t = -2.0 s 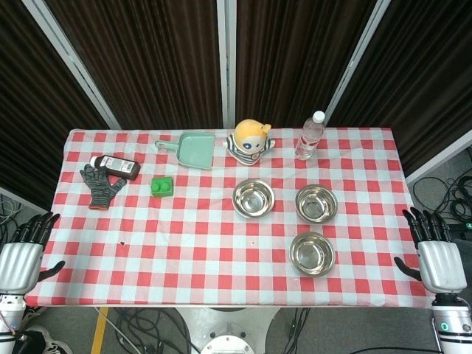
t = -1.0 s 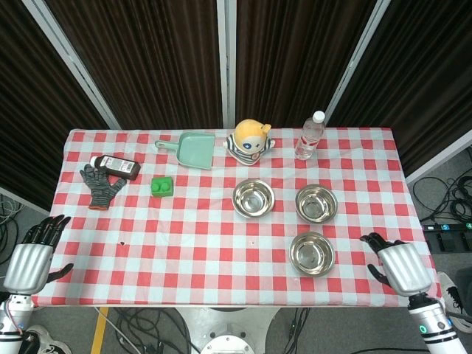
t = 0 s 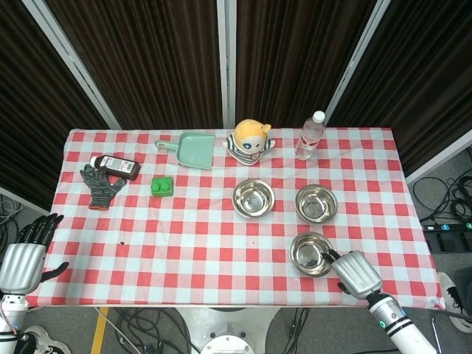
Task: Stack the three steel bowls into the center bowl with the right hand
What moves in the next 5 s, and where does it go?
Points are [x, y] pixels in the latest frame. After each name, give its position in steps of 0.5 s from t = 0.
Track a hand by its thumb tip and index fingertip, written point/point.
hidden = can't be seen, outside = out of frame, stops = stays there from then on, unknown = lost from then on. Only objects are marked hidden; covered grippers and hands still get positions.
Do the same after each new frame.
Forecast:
steel bowl: [312, 254] [312, 254] [312, 254] [309, 250] [309, 248] [312, 246] [308, 242] [302, 229] [280, 205] [263, 197] [252, 198]
left robot hand: [68, 263]/[63, 215] [64, 262]/[57, 214] [60, 262]/[54, 215] [59, 263]/[53, 216] [60, 263]/[54, 216] [60, 263]/[55, 216] [60, 263]/[54, 215] [58, 260]/[49, 212] [56, 261]/[48, 214] stops
right robot hand: [339, 284]/[323, 254] [331, 281]/[314, 253] [325, 279]/[307, 253] [319, 272]/[304, 254] [317, 270]/[304, 255] [316, 268]/[306, 254] [314, 262]/[305, 250] [308, 249]/[299, 238] [285, 225]/[275, 215] [268, 216]/[258, 203] [261, 213]/[250, 199]

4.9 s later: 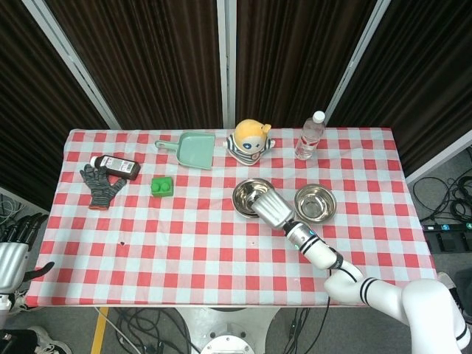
steel bowl: [315, 204] [315, 204] [315, 204] [315, 204] [315, 204] [314, 203] [314, 202] [313, 202] [305, 196] [276, 192] [253, 193]
left robot hand: [53, 263]/[47, 215] [58, 263]/[53, 215] [63, 263]/[60, 215] [64, 264]/[62, 217] [64, 263]/[63, 217] [65, 262]/[64, 216] [66, 262]/[64, 216] [66, 263]/[65, 216] [67, 262]/[65, 216] [65, 261]/[62, 215] [63, 261]/[59, 214]
right robot hand: [258, 215]/[249, 202] [271, 206]/[257, 187] [322, 229]/[304, 199] [330, 231]/[312, 201] [323, 229]/[306, 202] [319, 226]/[305, 204] [315, 224]/[305, 206] [313, 221]/[305, 205] [305, 214]/[299, 200] [277, 210]/[269, 197] [254, 210]/[246, 198]

